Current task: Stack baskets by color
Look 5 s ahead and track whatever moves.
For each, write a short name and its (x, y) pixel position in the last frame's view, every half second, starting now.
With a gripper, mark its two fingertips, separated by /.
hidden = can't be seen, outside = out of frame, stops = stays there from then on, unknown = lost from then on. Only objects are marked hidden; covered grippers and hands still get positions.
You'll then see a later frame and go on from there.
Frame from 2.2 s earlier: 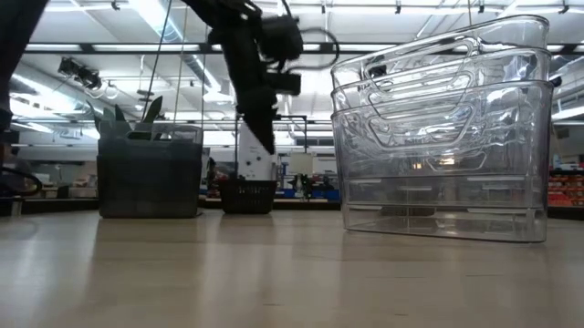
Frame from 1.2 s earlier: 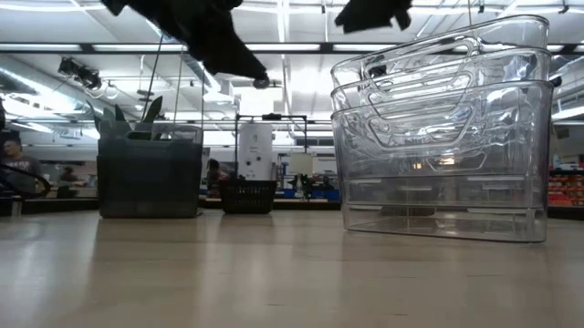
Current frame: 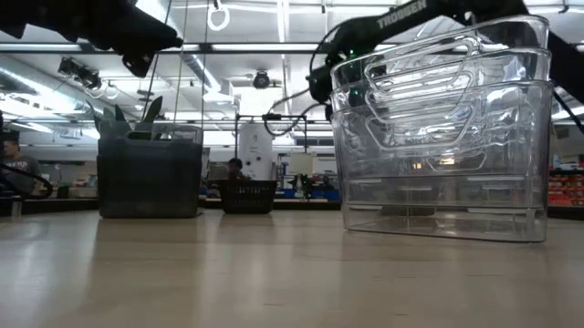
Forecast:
black slotted basket: (409, 196) (409, 196) (414, 196) (421, 196) (421, 196) (421, 196) (390, 177) (340, 144) (289, 112) (260, 96) (259, 116)
robot's left gripper: (179, 40)/(176, 34) (175, 38)/(171, 31) (175, 37)/(172, 31) (176, 35)/(172, 29) (175, 36)/(171, 30) (174, 39)/(170, 33) (174, 38)/(170, 32) (175, 39)/(172, 34) (180, 28)/(177, 23) (183, 11)/(180, 7) (147, 2)/(146, 2)
robot's right gripper: (373, 157)/(378, 156) (380, 169)/(382, 169) (388, 197)/(388, 194) (393, 194)/(391, 192) (394, 187)/(389, 186) (395, 207)/(387, 204) (390, 208)/(387, 207) (348, 165)/(348, 165) (293, 108)/(293, 108) (269, 92)/(269, 92) (272, 114)/(272, 114)

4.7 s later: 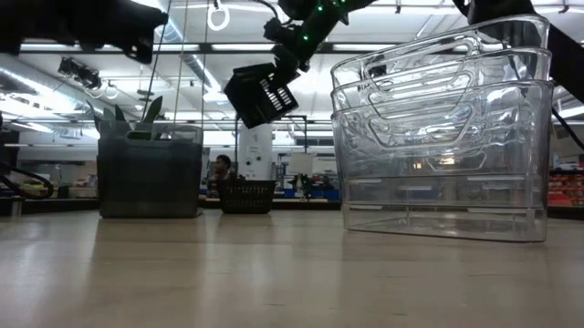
black slotted basket: (261, 96) (258, 129) (241, 105) (253, 128) (266, 150) (277, 157) (283, 158) (301, 168) (308, 169) stops
black perforated basket: (247, 197) (247, 197) (247, 197) (253, 194) (259, 191) (266, 194) (271, 196) (297, 194) (309, 199) stops
robot's left gripper: (165, 14)/(162, 12) outside outside outside outside outside outside outside outside stops
robot's right gripper: (269, 91)/(269, 91) (265, 122)/(265, 122) (255, 104)/(255, 104) (263, 105)/(263, 105) (265, 152)/(265, 152) (280, 151)/(280, 151) (291, 156)/(291, 156) (304, 166)/(304, 167) (308, 165)/(308, 165) (307, 164)/(307, 166) (310, 150)/(310, 152)

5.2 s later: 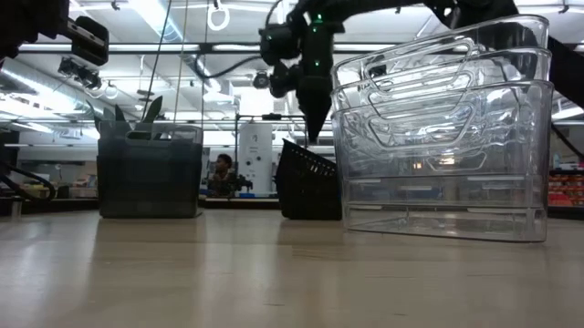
black slotted basket: (308, 170) (308, 170) (308, 182) (308, 190) stops
robot's left gripper: outside outside outside outside (121, 15)/(119, 13) outside (133, 14)/(132, 13) (144, 20)/(143, 19) (150, 42)/(148, 40) (136, 21)/(134, 19) (136, 22)/(135, 20)
robot's right gripper: (311, 141)/(311, 143) (303, 143)/(287, 140) (300, 167)/(290, 166) (299, 156)/(297, 156) (316, 71)/(316, 71) (346, 10)/(346, 10) (396, 3)/(396, 4) (427, 9)/(426, 10) (444, 39)/(443, 40) (451, 36)/(450, 37) (451, 36)/(450, 37)

